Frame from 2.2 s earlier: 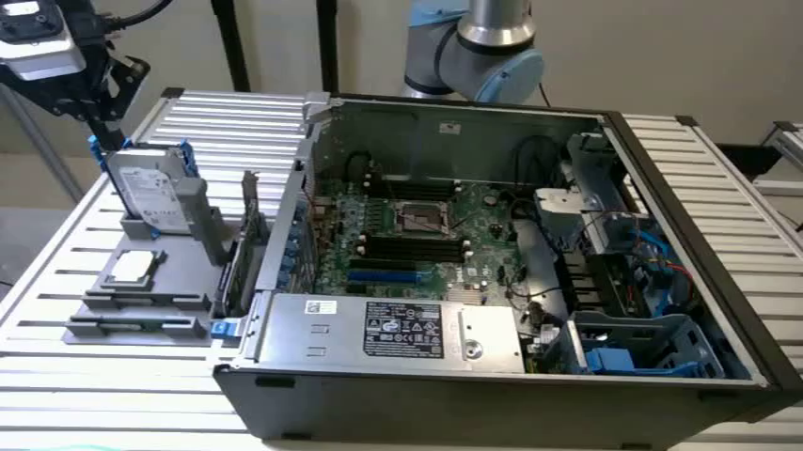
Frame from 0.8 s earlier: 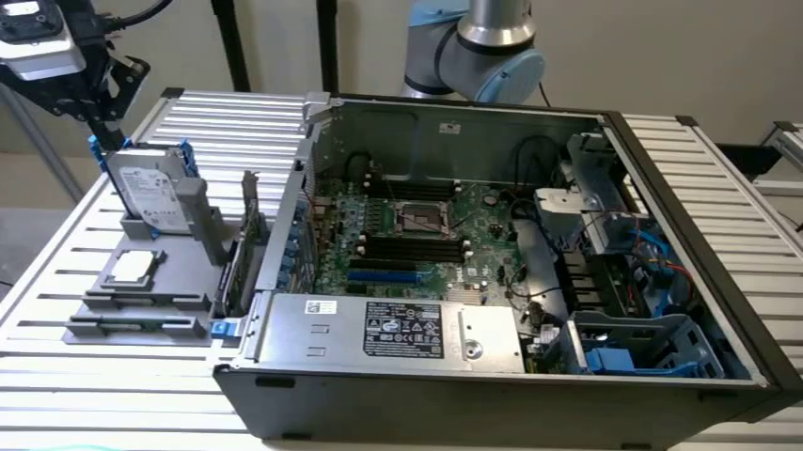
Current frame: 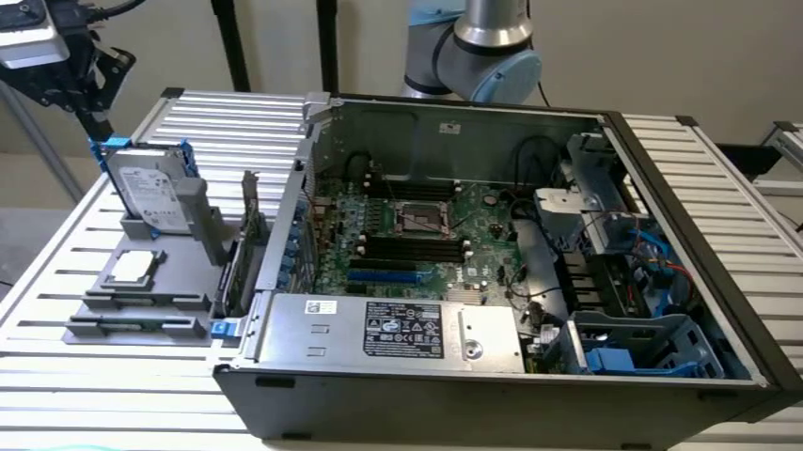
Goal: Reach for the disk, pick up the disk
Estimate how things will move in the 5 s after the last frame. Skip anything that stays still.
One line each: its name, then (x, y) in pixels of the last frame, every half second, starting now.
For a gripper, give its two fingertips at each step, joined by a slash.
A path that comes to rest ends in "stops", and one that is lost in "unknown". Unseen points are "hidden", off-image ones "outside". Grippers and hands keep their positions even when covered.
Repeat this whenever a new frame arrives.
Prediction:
black two-finger gripper: (98, 139)/(108, 137) (93, 129)/(103, 127) (90, 119)/(100, 116) stops

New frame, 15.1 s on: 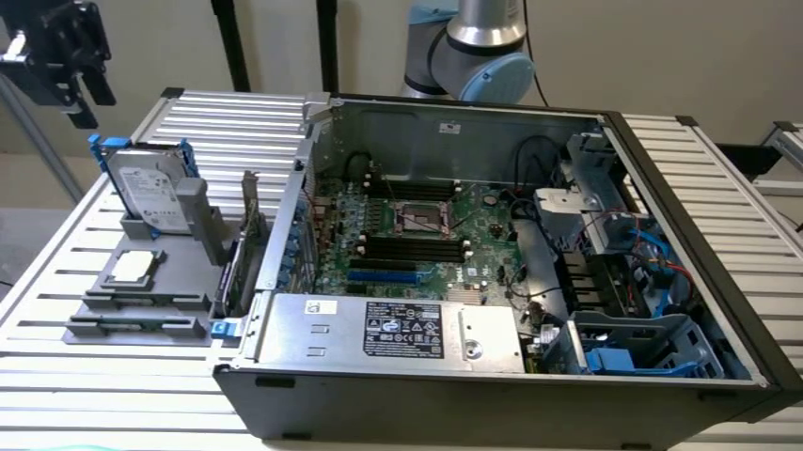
black two-finger gripper: (87, 127)/(107, 104) (90, 133)/(110, 109) (93, 140)/(114, 114) (97, 147)/(118, 119) (100, 154)/(122, 124) (104, 160)/(125, 130) (107, 166)/(128, 137) (110, 172)/(132, 143) (112, 177)/(133, 148) (114, 182)/(134, 152) (115, 184)/(136, 154)

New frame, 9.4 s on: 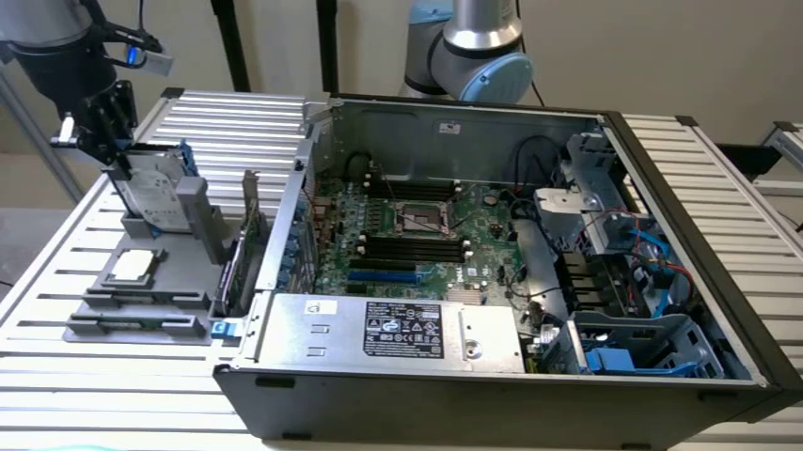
hard disk in blue caddy: (154, 188) (154, 188) (154, 189) (153, 189) (153, 189) (153, 189) (151, 181) (148, 169) (144, 154) (144, 139) (146, 123)
black two-finger gripper: (122, 179)/(130, 165) (121, 180)/(130, 167) (120, 182)/(129, 168) (119, 183)/(128, 169) (119, 183)/(128, 169) (118, 182)/(127, 168) (112, 171)/(122, 157) (107, 158)/(117, 145) (100, 144)/(110, 130) (98, 128)/(108, 114) (99, 111)/(109, 97)

